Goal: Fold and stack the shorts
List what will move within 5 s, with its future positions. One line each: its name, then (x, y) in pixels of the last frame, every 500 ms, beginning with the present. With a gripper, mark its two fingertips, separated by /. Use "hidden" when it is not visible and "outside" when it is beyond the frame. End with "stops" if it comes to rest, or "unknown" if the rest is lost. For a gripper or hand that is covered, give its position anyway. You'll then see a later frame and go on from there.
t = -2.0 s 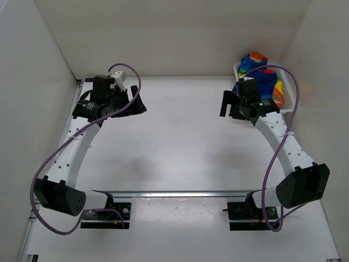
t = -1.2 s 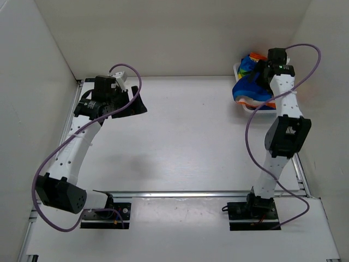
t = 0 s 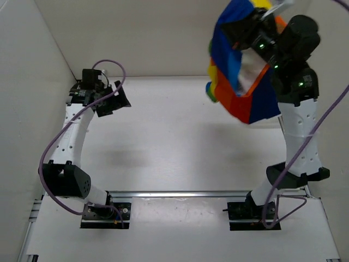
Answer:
rainbow striped shorts: (246, 67) (198, 131) (178, 158) (172, 142) (187, 89) (191, 118) (184, 128) (173, 131) (161, 135) (164, 137) (164, 137)
robot's left gripper: (112, 112)/(129, 104) (105, 111)/(113, 105) (145, 134)/(161, 129) (157, 113)/(157, 113) (146, 69)/(146, 69) (147, 122)/(160, 116) (140, 101)/(154, 95) (150, 114)/(151, 114) (121, 125)/(121, 125) (123, 133)/(123, 132) (122, 132)/(122, 132)
robot's right gripper: (221, 24)/(221, 24) (181, 112)/(188, 112) (190, 142)/(203, 142) (181, 144)/(181, 144) (203, 65)/(203, 65) (212, 119)/(225, 120) (213, 137)/(214, 137) (210, 144)/(226, 149) (211, 132)/(224, 141) (199, 123)/(211, 129) (209, 129)/(209, 129)

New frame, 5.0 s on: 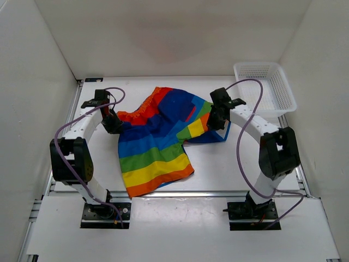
rainbow striped shorts: (164, 137) (163, 137) (163, 137) (164, 139) (162, 140) (159, 139) (155, 136) (154, 134) (155, 132) (169, 125) (170, 124)
robot's left gripper: (122, 132)/(122, 132) (122, 130)/(122, 130) (122, 130)/(122, 130) (122, 131)/(123, 130) (111, 114)/(125, 106) (117, 133)/(117, 133) (116, 137)/(116, 137) (117, 132)/(117, 132) (116, 132)/(116, 132) (111, 139)/(121, 131) (123, 141)/(124, 140)
robot's right gripper: (209, 129)/(209, 129) (205, 125)/(214, 127) (204, 138)/(204, 138) (207, 150)/(218, 152) (209, 136)/(213, 138) (208, 145)/(209, 145) (193, 100)/(206, 103) (183, 160)/(196, 158) (196, 146)/(196, 146) (202, 129)/(216, 129) (202, 153)/(214, 157)

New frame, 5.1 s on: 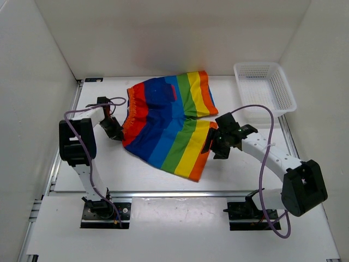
rainbow striped shorts: (170, 124) (170, 126) (169, 127) (169, 126) (168, 122) (172, 124) (171, 115) (161, 108) (156, 110) (153, 115) (153, 117)
robot's left gripper: (124, 140)/(124, 140) (124, 143)/(124, 143) (125, 143)/(125, 143) (125, 143)/(125, 143) (124, 141)/(124, 141) (126, 147)/(126, 147) (124, 127)/(124, 126) (113, 112)/(113, 112) (102, 122)/(113, 110) (95, 129)/(107, 116) (86, 123)/(98, 110)
robot's right gripper: (202, 152)/(213, 157) (197, 166)/(206, 177) (192, 172)/(200, 184) (194, 175)/(199, 183) (205, 160)/(205, 160) (224, 154)/(224, 154) (213, 97)/(213, 97) (180, 73)/(188, 76) (199, 84)/(213, 92) (189, 110)/(202, 118) (189, 114)/(189, 114)

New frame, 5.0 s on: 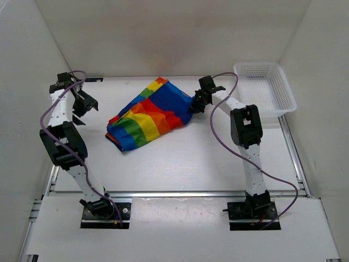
rainbow striped shorts: (151, 115) (171, 130) (173, 132) (174, 134) (173, 131) (171, 127) (169, 124) stops
robot's left gripper: (86, 123)/(97, 110) (102, 122)/(118, 113) (119, 124)/(136, 119) (133, 124)/(133, 124) (133, 120)/(133, 120) (128, 120)/(129, 120) (114, 114)/(130, 110) (132, 113)/(132, 113) (135, 133)/(135, 133) (113, 120)/(127, 112) (119, 142)/(130, 130)
robot's right gripper: (188, 113)/(188, 113) (203, 144)/(213, 150) (211, 126)/(217, 128) (204, 106)/(215, 111) (203, 113)/(204, 113) (208, 103)/(208, 103) (197, 91)/(208, 97) (196, 106)/(196, 106) (192, 136)/(192, 136) (194, 118)/(201, 120) (201, 131)/(209, 132)

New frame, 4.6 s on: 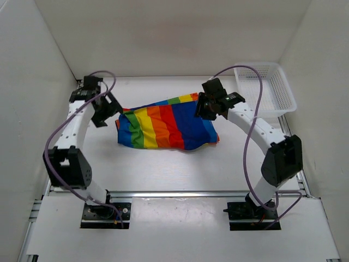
rainbow striped shorts: (169, 124) (168, 125) (167, 126) (165, 127) (165, 127) (164, 127) (162, 128) (157, 129) (153, 133) stops
robot's left gripper: (108, 125)/(123, 114) (120, 141)/(130, 129) (119, 144)/(129, 131) (113, 148)/(125, 135) (112, 150)/(124, 138) (116, 152)/(125, 142) (106, 125)/(108, 124) (113, 116)/(116, 115) (106, 140)/(108, 139) (113, 120)/(115, 119) (110, 121)/(112, 120)
robot's right gripper: (195, 116)/(202, 118) (201, 131)/(209, 132) (202, 131)/(210, 133) (202, 131)/(210, 132) (202, 131)/(210, 132) (203, 132)/(211, 133) (205, 130)/(213, 132) (195, 131)/(195, 131) (149, 142)/(149, 142) (144, 148)/(144, 148) (146, 133)/(146, 133)

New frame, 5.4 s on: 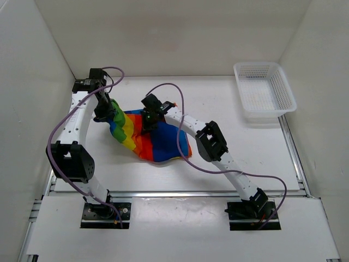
rainbow striped shorts: (153, 133) (156, 134) (161, 135) (166, 136) (166, 136) (164, 135) (164, 134) (164, 134) (171, 129) stops
robot's left gripper: (109, 121)/(112, 120) (109, 110)/(111, 109) (137, 116)/(140, 116) (159, 119)/(161, 120) (174, 126)/(176, 127) (177, 112)/(193, 114) (148, 118)/(148, 118) (146, 139)/(146, 139) (147, 141)/(147, 141) (150, 126)/(150, 126) (153, 138)/(153, 138)
robot's right gripper: (142, 134)/(142, 134) (163, 120)/(164, 120) (195, 137)/(195, 137) (191, 141)/(191, 141) (188, 141)/(188, 141) (188, 141)/(188, 141) (194, 133)/(194, 133) (168, 119)/(168, 119) (182, 118)/(182, 118) (182, 105)/(185, 106) (181, 142)/(182, 142)

